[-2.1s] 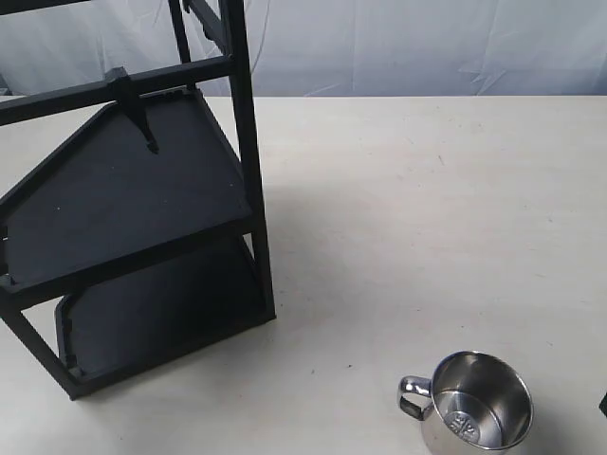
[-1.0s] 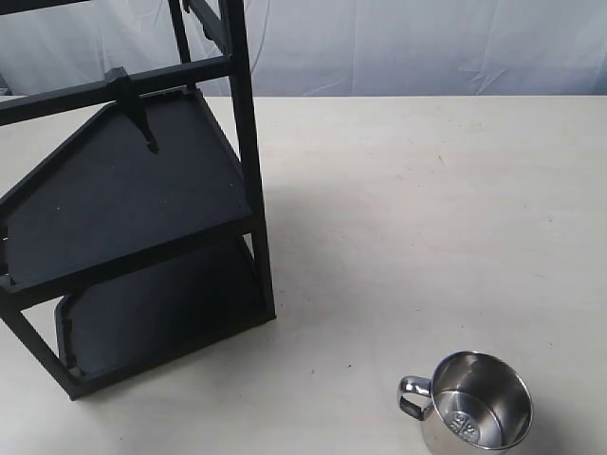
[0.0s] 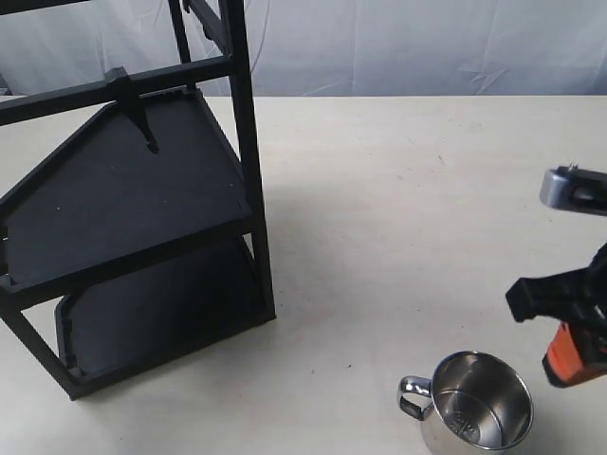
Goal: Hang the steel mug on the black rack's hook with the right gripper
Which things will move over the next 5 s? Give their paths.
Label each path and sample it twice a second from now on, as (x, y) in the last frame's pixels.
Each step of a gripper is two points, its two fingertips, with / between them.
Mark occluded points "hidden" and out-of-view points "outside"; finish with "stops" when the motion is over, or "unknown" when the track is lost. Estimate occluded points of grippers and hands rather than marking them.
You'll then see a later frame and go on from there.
steel mug: (472, 405) (472, 405) (472, 405) (474, 403) (451, 396) (391, 383) (368, 373) (267, 313) (196, 233) (158, 227) (153, 208)
robot's right gripper: (557, 367)/(557, 367) (485, 383)/(541, 379) (500, 359)/(567, 351) (490, 387)/(557, 382) (507, 401)/(511, 401) (427, 391)/(430, 391) (403, 383)/(406, 383) (281, 343)/(283, 345) (237, 247)/(239, 250) (202, 272)/(205, 275) (195, 252)/(197, 255)

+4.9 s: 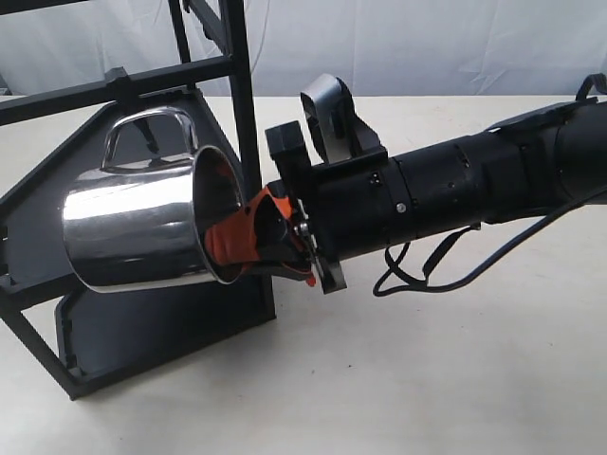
steel mug: (153, 209) (153, 204) (155, 213) (159, 226) (169, 217) (175, 215) (171, 216) (176, 215) stops
robot's right gripper: (196, 255)/(198, 258) (194, 248)/(196, 251) (199, 267)/(201, 270) (196, 272)/(198, 275) (190, 259)/(207, 285) (209, 241)/(228, 271) (213, 234)/(238, 273) (267, 189)/(288, 222) (382, 199)/(382, 199) (497, 102)/(497, 102) outside

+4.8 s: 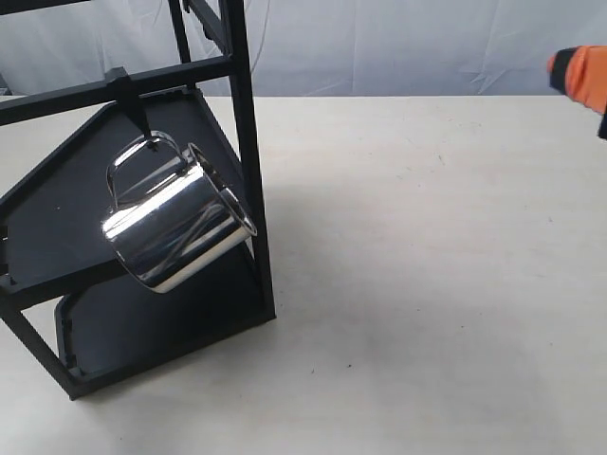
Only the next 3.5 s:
robot's right gripper: (558, 65)/(558, 65) outside outside outside outside stops

